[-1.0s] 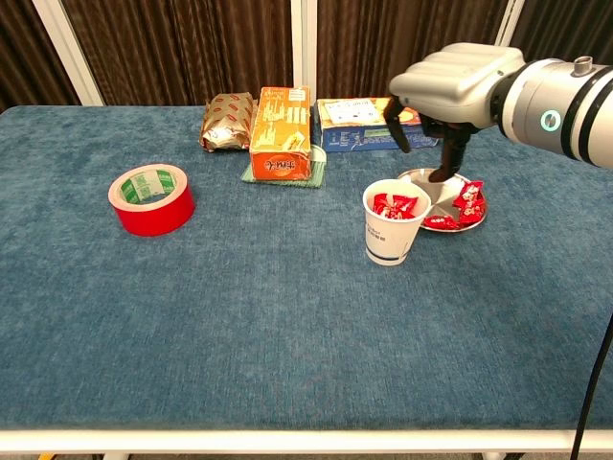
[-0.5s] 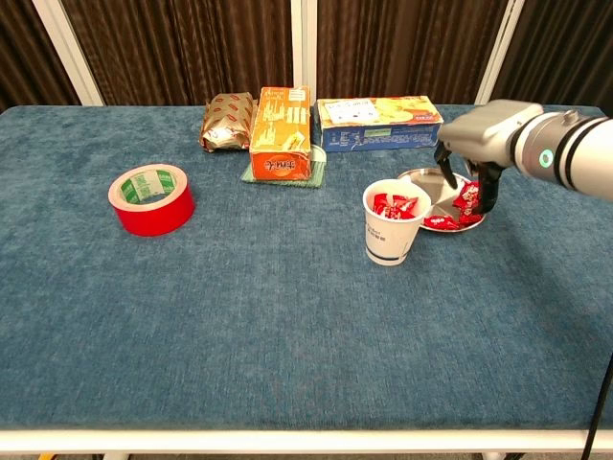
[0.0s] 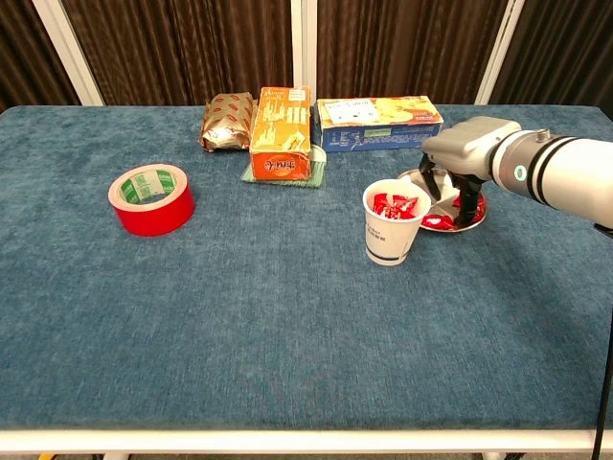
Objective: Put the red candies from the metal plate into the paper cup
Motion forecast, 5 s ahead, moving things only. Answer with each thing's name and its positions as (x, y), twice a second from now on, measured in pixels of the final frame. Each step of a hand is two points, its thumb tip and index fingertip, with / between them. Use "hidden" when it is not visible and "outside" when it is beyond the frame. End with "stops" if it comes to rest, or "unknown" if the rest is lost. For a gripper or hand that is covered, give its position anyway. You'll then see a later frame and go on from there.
red wrapped candy: (438, 222) (435, 220) (438, 220) (437, 216) (435, 194) (414, 183) (396, 195) (393, 203) stops
red wrapped candy: (471, 213) (471, 213) (471, 213) (471, 213) (471, 213) (471, 213) (471, 213) (471, 213) (471, 213) (464, 216) (452, 217)
white robot hand with black fingers: (461, 223)/(438, 198) (448, 226)/(422, 195) (455, 227)/(431, 203) (455, 223)/(434, 205) (448, 202)/(437, 186) (430, 184)/(423, 166) (421, 178)/(411, 155) (459, 186)/(437, 161) (486, 204)/(462, 180) (480, 216)/(458, 193) (467, 220)/(446, 199)

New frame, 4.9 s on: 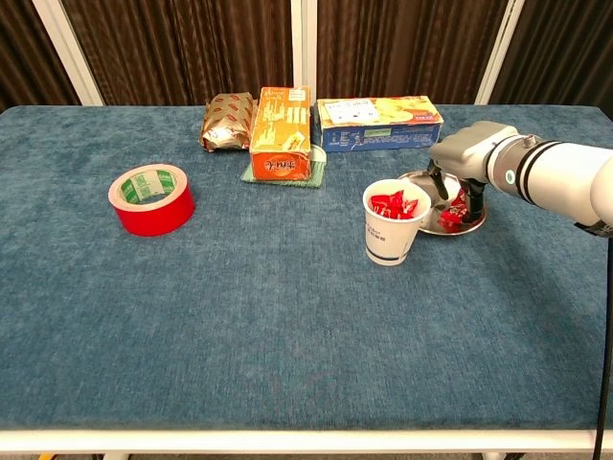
red wrapped candy: (453, 218) (450, 217) (455, 214) (452, 204) (438, 156) (414, 172) (404, 187) (391, 192) (385, 195) stops
white robot hand with black fingers: (467, 219)/(445, 197) (465, 221)/(446, 205) (469, 221)/(452, 208) (464, 212)/(448, 196) (449, 169)/(431, 148) (424, 186)/(405, 164) (417, 202)/(396, 178) (414, 193)/(391, 168) (424, 155)/(400, 128) outside outside

